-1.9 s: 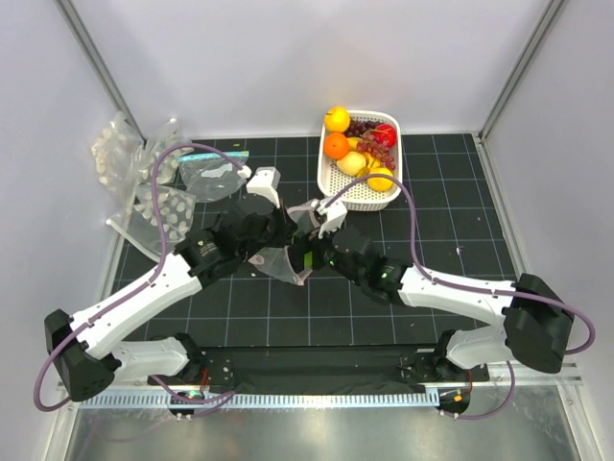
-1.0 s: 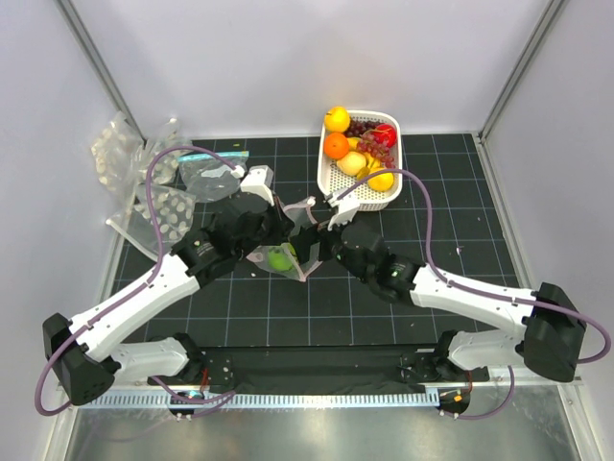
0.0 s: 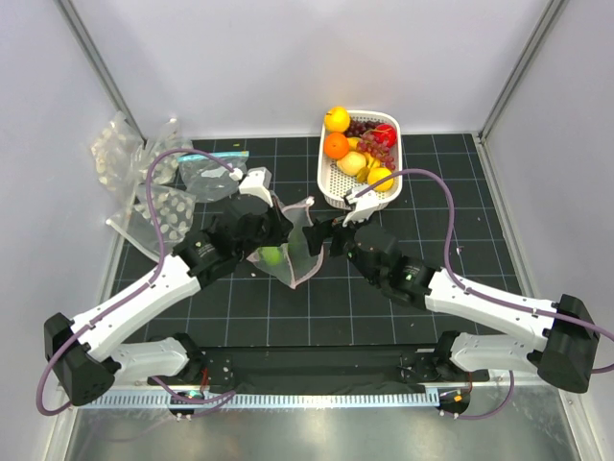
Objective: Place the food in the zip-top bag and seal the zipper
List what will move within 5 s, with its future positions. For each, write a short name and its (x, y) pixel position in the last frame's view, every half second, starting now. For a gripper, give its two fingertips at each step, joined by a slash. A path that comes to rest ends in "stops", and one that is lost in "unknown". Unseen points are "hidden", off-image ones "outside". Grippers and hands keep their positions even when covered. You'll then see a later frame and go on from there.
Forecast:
robot's left gripper: (291, 224)/(291, 224) (284, 221)/(284, 221) (284, 221)/(284, 221) (283, 221)/(283, 221) (279, 220)/(279, 220) (278, 218)/(278, 218) (275, 218)/(275, 218) (277, 219)/(277, 219) stops
robot's right gripper: (305, 227)/(337, 218) (307, 226)/(339, 218) (307, 226)/(339, 218) (309, 225)/(341, 217) (312, 223)/(345, 216) (312, 222)/(345, 215) (313, 221)/(346, 214) (355, 196)/(387, 197) (355, 181)/(388, 186) (361, 167)/(391, 173) (374, 179)/(398, 183)

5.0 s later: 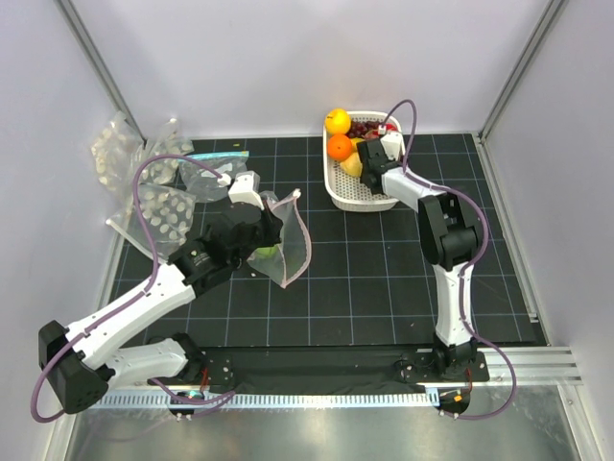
bright yellow pear: hidden hidden hidden (343, 206) (322, 220) (301, 240) (292, 250) (273, 261) stops
robot's right gripper: (375, 178)/(397, 183) (369, 175)/(392, 178) (359, 184)/(384, 187) (335, 218)/(360, 214) (316, 235)/(340, 223) (296, 257)/(317, 238) (290, 264)/(310, 246) (284, 260)/(312, 239) (298, 247)/(329, 229) (305, 240)/(338, 225) (331, 222)/(366, 216)

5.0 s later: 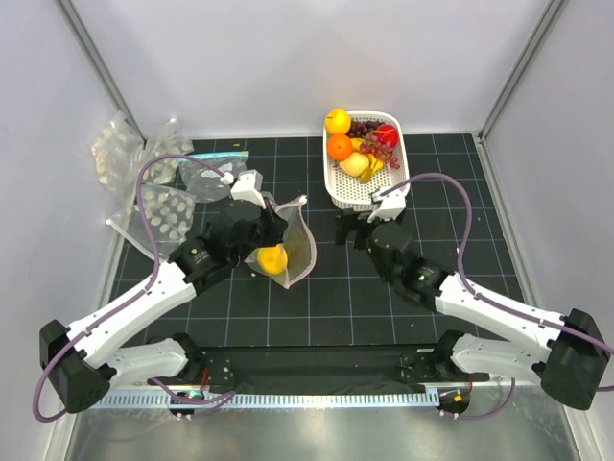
bright yellow pear: (272, 258) (272, 258) (274, 262) (274, 261) (273, 261) (273, 259) (272, 258) (271, 259) (271, 259) (280, 263) (299, 270)
orange: (340, 147) (340, 147) (340, 147) (340, 147) (341, 149) (343, 144) (363, 171) (366, 215) (337, 239) (308, 258) (314, 251)
robot's left gripper: (286, 222)/(286, 222) (286, 223)/(286, 223) (289, 227)/(289, 227) (284, 224)/(284, 224) (283, 223)/(283, 223) (281, 222)/(281, 222) (282, 223)/(282, 223) (285, 225)/(285, 225) (284, 224)/(284, 224) (296, 230)/(296, 230) (298, 230)/(298, 230)
robot's right gripper: (338, 218)/(372, 214) (347, 179)/(380, 184) (347, 153)/(376, 161) (331, 146)/(358, 153) (331, 140)/(353, 146) (332, 136)/(356, 140) (357, 165)/(382, 169) (359, 210)/(383, 210) (326, 241)/(345, 228) (299, 260)/(319, 243) (302, 247)/(330, 231)

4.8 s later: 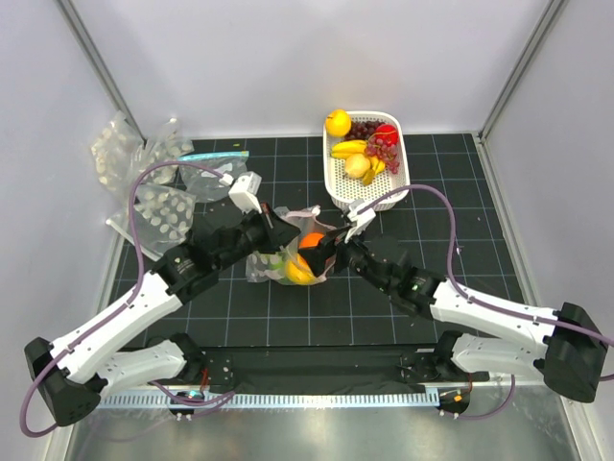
clear zip-top bag with pink zipper: (290, 250) (288, 250) (283, 247) (279, 244) (314, 222) (304, 222) (295, 231) (294, 232) (295, 232) (293, 232) (290, 231)
green fruit: (279, 264) (274, 261) (270, 259) (268, 254) (333, 230) (312, 232) (296, 230) (294, 230) stops
bright yellow pear: (300, 270) (296, 270) (288, 267) (282, 263) (331, 248) (308, 248) (302, 254) stops
orange: (314, 247) (315, 261) (305, 259) (299, 256) (322, 235) (288, 232) (276, 232) (275, 232) stops
robot's left gripper: (299, 229)/(299, 229) (296, 228)/(296, 228) (294, 227)/(294, 227) (274, 219)/(274, 219) (280, 207)/(280, 207) (289, 213)/(289, 213) (272, 213)/(272, 213) (270, 218)/(270, 218) (275, 220)/(275, 220) (270, 219)/(270, 219) (267, 218)/(267, 218)
robot's right gripper: (300, 249)/(327, 233) (312, 242)/(341, 226) (318, 242)/(346, 231) (316, 249)/(332, 245) (338, 213)/(339, 213) (340, 210)/(341, 210) (320, 235)/(353, 225) (352, 244)/(383, 248) (393, 261)/(419, 271) (433, 254)/(453, 267) (433, 249)/(457, 261)

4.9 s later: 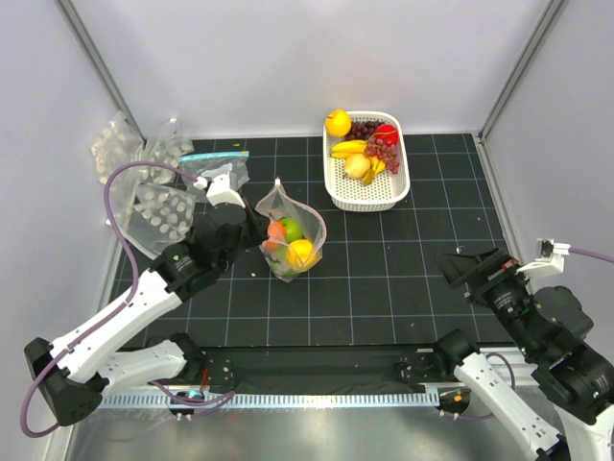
pale yellow round fruit: (357, 166) (357, 166) hidden (357, 166) (353, 161) (346, 154) (346, 158) stops
robot's right gripper: (436, 251)/(459, 263) (394, 227)/(424, 234) (350, 192)/(380, 194) (343, 173)/(374, 177) (344, 164)/(372, 169) (348, 159)/(360, 163) (342, 153)/(370, 158) (329, 152)/(355, 163) (335, 149)/(354, 162) (337, 151)/(361, 163) (340, 156)/(361, 163)

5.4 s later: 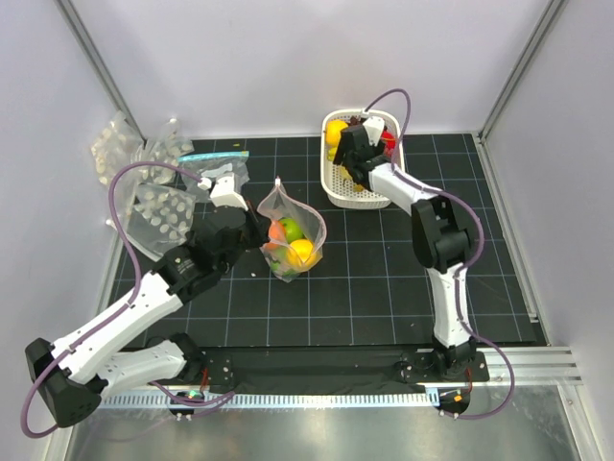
clear zip-top bag with pink zipper: (292, 231) (295, 232) (299, 234) (305, 238) (306, 240) (305, 239) (305, 240) (304, 240) (303, 238) (297, 235) (293, 234)
pale yellow round fruit: (350, 159) (362, 155) (363, 200) (336, 215) (311, 230) (319, 223) (319, 227) (316, 258) (312, 257) (307, 256) (304, 256)
robot's left gripper: (268, 219)/(268, 219) (274, 221)/(274, 221) (281, 222)/(281, 222) (288, 224)/(288, 224) (294, 227)/(294, 227) (297, 226)/(297, 226) (300, 227)/(300, 227) (300, 227)/(300, 227) (294, 224)/(294, 224) (283, 221)/(283, 221) (275, 219)/(275, 219)
robot's right gripper: (344, 156)/(366, 162) (355, 140)/(380, 149) (355, 184)/(379, 189) (327, 205)/(347, 198) (296, 230)/(318, 217) (306, 216)/(331, 207) (306, 217)/(331, 207) (305, 215)/(337, 205) (324, 211)/(357, 202) (335, 206)/(369, 200) (322, 217)/(334, 213)

